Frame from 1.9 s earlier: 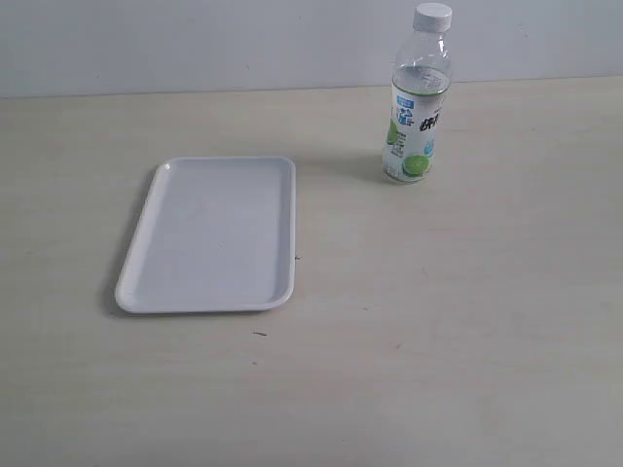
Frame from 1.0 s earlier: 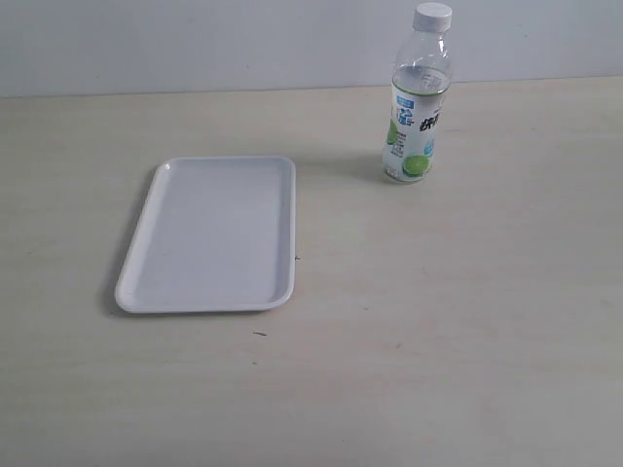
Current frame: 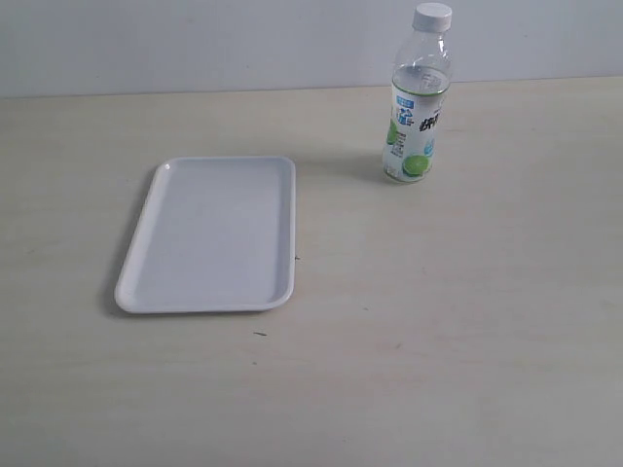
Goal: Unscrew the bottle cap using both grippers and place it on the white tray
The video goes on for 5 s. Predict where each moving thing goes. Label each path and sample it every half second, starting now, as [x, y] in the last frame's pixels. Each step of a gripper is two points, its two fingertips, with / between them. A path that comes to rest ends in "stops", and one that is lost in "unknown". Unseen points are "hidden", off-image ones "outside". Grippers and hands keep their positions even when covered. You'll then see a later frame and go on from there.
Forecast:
robot's right gripper: outside outside outside outside [576, 160]/[582, 160] [450, 159]/[526, 139] [413, 151]/[477, 127] [394, 147]/[451, 121] [385, 137]/[439, 116] [376, 126]/[428, 108] [385, 123]/[419, 111]

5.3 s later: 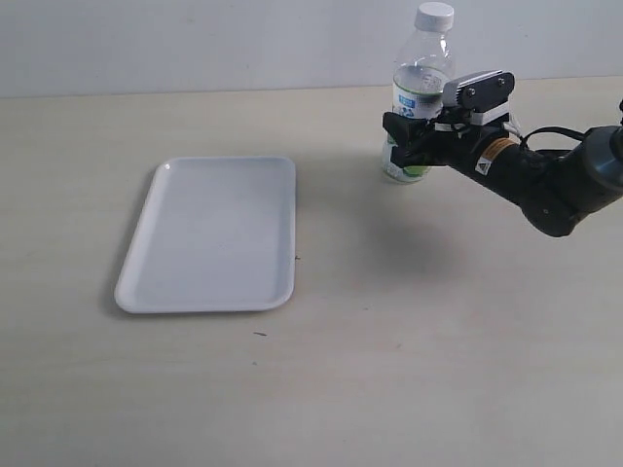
clear plastic bottle with lime label: [419, 102] [414, 101] [423, 117] [416, 144] [401, 149] [391, 159] stops
white bottle cap: [434, 17] [410, 12] [412, 20] [392, 57] [374, 72] [360, 91] [361, 89] stops
robot's left gripper: outside outside outside outside [247, 18]/[275, 9] outside outside [149, 110]/[194, 127] [315, 17]/[372, 26] [326, 60]/[378, 72] [337, 73]/[389, 83]
robot's right gripper: [385, 123]/[419, 111] [386, 130]/[418, 113] [393, 151]/[426, 129] [390, 179]/[419, 151] [375, 192]/[395, 153] stops

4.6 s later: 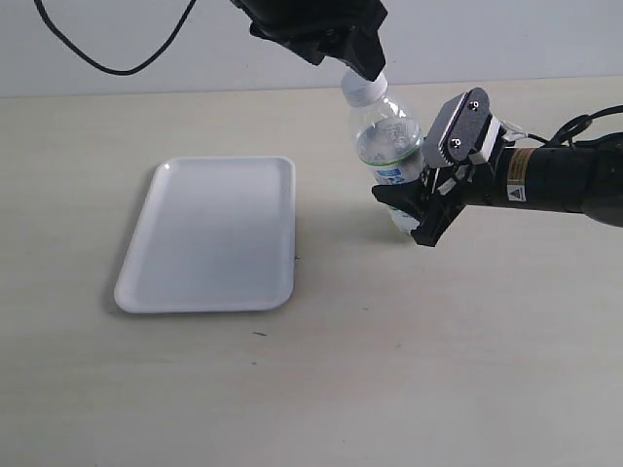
clear plastic bottle with lime label: [393, 156] [393, 156] [393, 156] [393, 156] [393, 156] [392, 156] [391, 152] [390, 147] [389, 144] [388, 145] [387, 149]
white bottle cap: [364, 86] [364, 86] [364, 86] [364, 86] [362, 86] [361, 86] [361, 81] [360, 72] [359, 67] [359, 68] [358, 74]
robot's left gripper: [327, 56]/[379, 69] [339, 71]/[391, 80] [341, 64]/[395, 72] [343, 73]/[396, 79] [352, 79]/[388, 83] [351, 80]/[387, 84] [350, 80]/[387, 85] [343, 89]/[385, 75] [346, 73]/[390, 56] [331, 66]/[404, 54] [319, 60]/[376, 70]

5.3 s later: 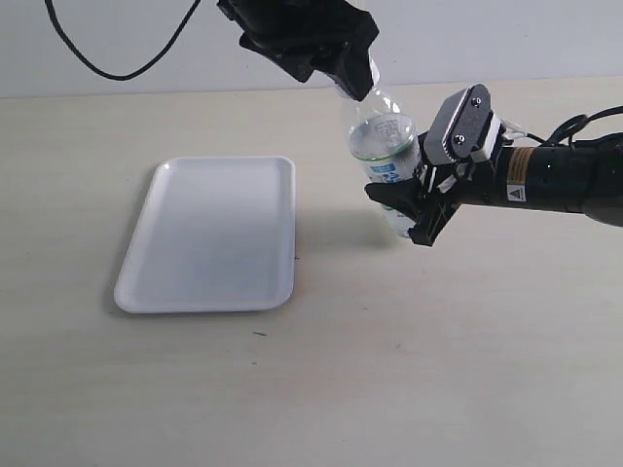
clear plastic bottle with lime label: [386, 153] [384, 162] [383, 163] [383, 164] [383, 165] [384, 160] [385, 155] [383, 158] [381, 162] stops
white bottle cap: [357, 79] [349, 91] [349, 91] [349, 92] [349, 93] [350, 86] [351, 78] [349, 83] [346, 87] stops
robot's left gripper: [314, 77]/[367, 92] [322, 91]/[370, 106] [327, 89]/[368, 99] [334, 90]/[369, 98] [334, 92]/[371, 96] [330, 91]/[374, 75] [332, 86]/[377, 63] [309, 84]/[381, 89] [322, 85]/[369, 95] [329, 89]/[368, 91] [325, 102]/[370, 80]

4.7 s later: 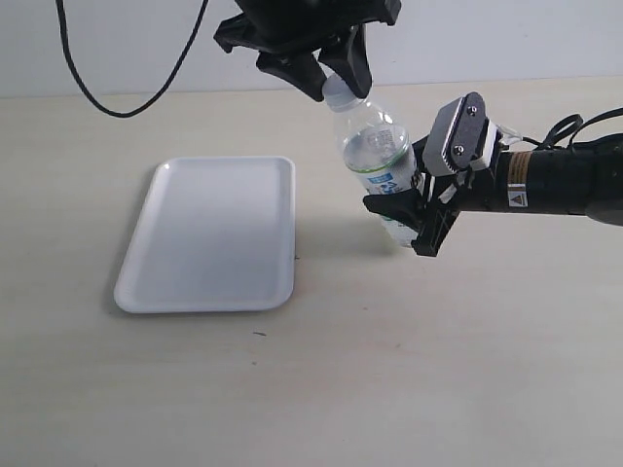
white bottle cap: [345, 91] [342, 91] [342, 91] [342, 89] [343, 88] [346, 85] [347, 85] [347, 86] [350, 83] [352, 79] [352, 77]
robot's left gripper: [327, 94]/[369, 87] [323, 106]/[367, 80] [322, 109]/[367, 84] [315, 96]/[381, 92] [335, 85]/[376, 102] [320, 84]/[347, 115] [332, 84]/[359, 114] [338, 81]/[361, 103] [338, 88]/[380, 86] [338, 96]/[384, 72] [340, 96]/[385, 69]

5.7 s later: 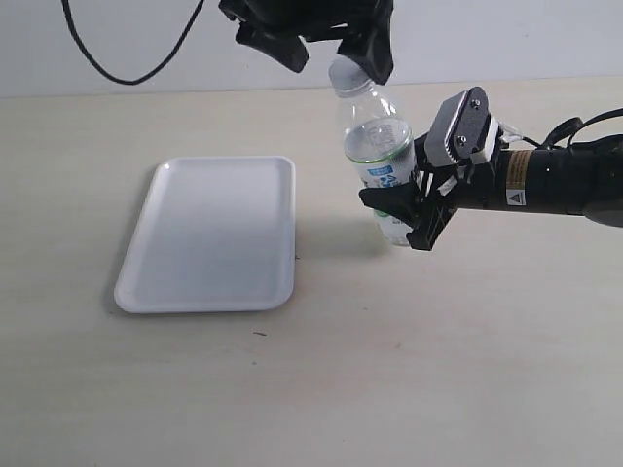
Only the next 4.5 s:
white bottle cap: [351, 76] [350, 81] [348, 86] [348, 88] [348, 88] [348, 88] [348, 88] [348, 88] [348, 89] [357, 89]
robot's left gripper: [311, 66]/[387, 78] [326, 54]/[364, 108] [329, 62]/[359, 120] [335, 60]/[354, 125] [340, 84]/[350, 132] [339, 61]/[349, 111] [343, 59]/[354, 108] [346, 74]/[354, 107] [339, 80]/[360, 104] [343, 82]/[387, 90]

